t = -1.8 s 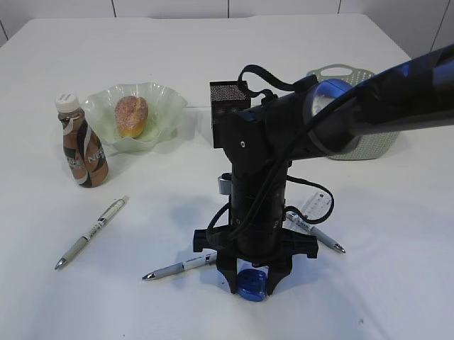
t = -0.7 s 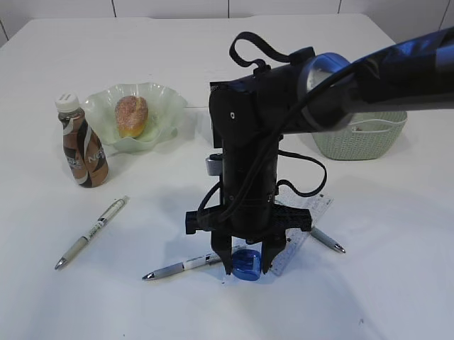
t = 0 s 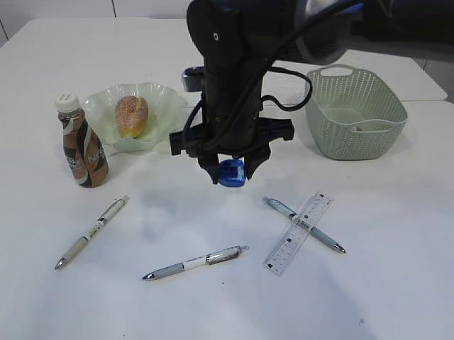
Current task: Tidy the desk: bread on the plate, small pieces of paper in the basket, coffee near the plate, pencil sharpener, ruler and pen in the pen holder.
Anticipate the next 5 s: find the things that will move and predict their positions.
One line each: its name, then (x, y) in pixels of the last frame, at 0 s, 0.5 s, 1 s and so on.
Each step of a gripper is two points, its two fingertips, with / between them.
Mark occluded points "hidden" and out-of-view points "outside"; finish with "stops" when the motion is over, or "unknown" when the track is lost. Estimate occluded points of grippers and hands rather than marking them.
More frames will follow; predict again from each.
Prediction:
robot's right gripper: (218, 178)/(245, 174) (210, 114)/(235, 109) (218, 70)/(242, 62) (226, 34)/(249, 30) (214, 64)/(234, 57) (215, 56)/(234, 51) (214, 72)/(233, 67) (219, 78)/(238, 73) (222, 79)/(241, 74) stops

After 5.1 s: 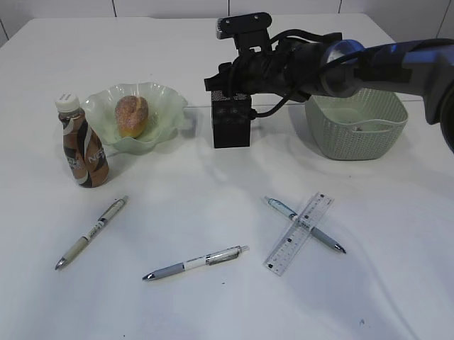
robot's right gripper: (225, 81)/(244, 76) (225, 83)/(246, 79) (216, 77)/(236, 72) (214, 78)/(239, 72) (217, 78)/(242, 72) (229, 60)/(256, 53) (238, 62)/(262, 46) (252, 62)/(272, 39) (273, 101)/(294, 79) (281, 146)/(310, 132) (251, 150)/(286, 151)

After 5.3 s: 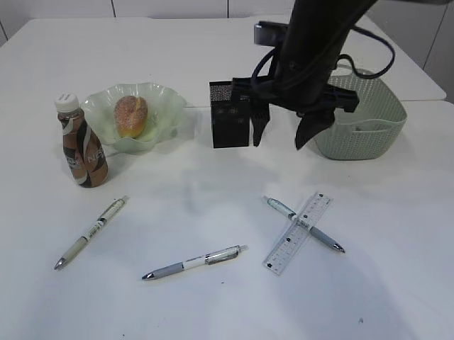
robot's right gripper: (257, 139)/(295, 143) (312, 107)/(359, 113) (324, 148)/(371, 160) (306, 172)/(347, 188) (299, 180)/(334, 195) (301, 190)/(335, 206) (301, 199)/(333, 215) (299, 188)/(330, 205) (297, 198)/(328, 215) (297, 205)/(327, 222) (293, 203)/(322, 221)

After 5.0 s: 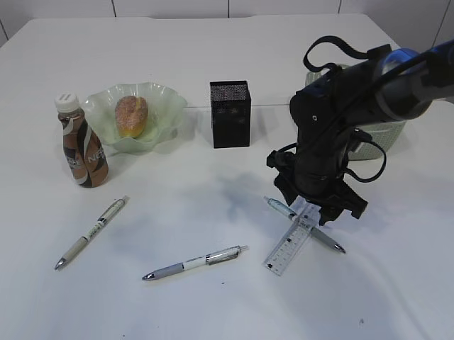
clear plastic ruler: (299, 234) (299, 234) (299, 234) (299, 234) (292, 236) (286, 226) (288, 229) (288, 231) (288, 233) (292, 234) (293, 237)
robot's right gripper: (293, 203)/(322, 221) (295, 204)/(325, 221) (298, 206)/(328, 223) (298, 209)/(328, 226) (304, 212)/(321, 222) (299, 204)/(315, 215) (301, 204)/(318, 214) (301, 208)/(318, 218) (299, 207)/(316, 217) (306, 211)/(324, 221) (304, 209)/(322, 218)

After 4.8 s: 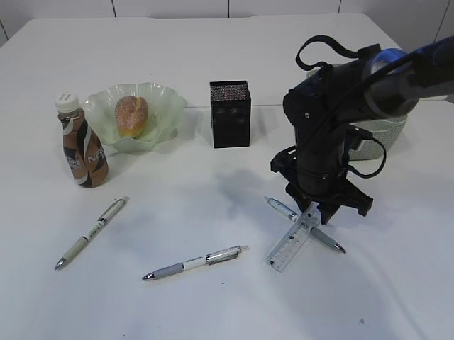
clear plastic ruler: (295, 236) (290, 238) (290, 239) (290, 240) (289, 241) (284, 239) (283, 230) (283, 217) (280, 200) (247, 146) (221, 68)
robot's right gripper: (307, 211)/(325, 220) (302, 214)/(319, 223) (303, 215)/(321, 224) (300, 212)/(321, 223) (298, 214)/(321, 226) (298, 215)/(315, 224) (295, 210)/(312, 218) (292, 201)/(311, 205) (268, 181)/(287, 181) (229, 121)/(246, 119) (197, 37)/(214, 36)

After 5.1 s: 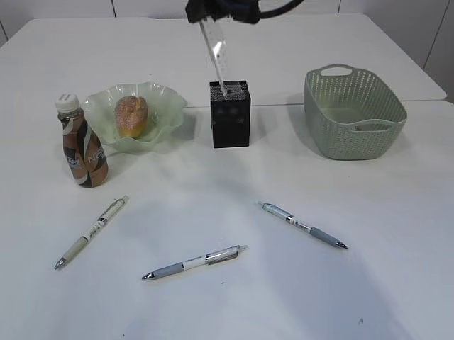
clear plastic ruler: (218, 55) (218, 16) (222, 20) (224, 34) (226, 45) (225, 61) (223, 72) (222, 82) (223, 96) (223, 103) (223, 103)
robot's right gripper: (195, 19)/(213, 17) outside outside outside (220, 16)/(236, 12) (219, 40)/(235, 36) (218, 52)/(232, 47) (215, 63)/(231, 57) (214, 74)/(232, 67) (211, 54)/(229, 47) (212, 30)/(232, 23)

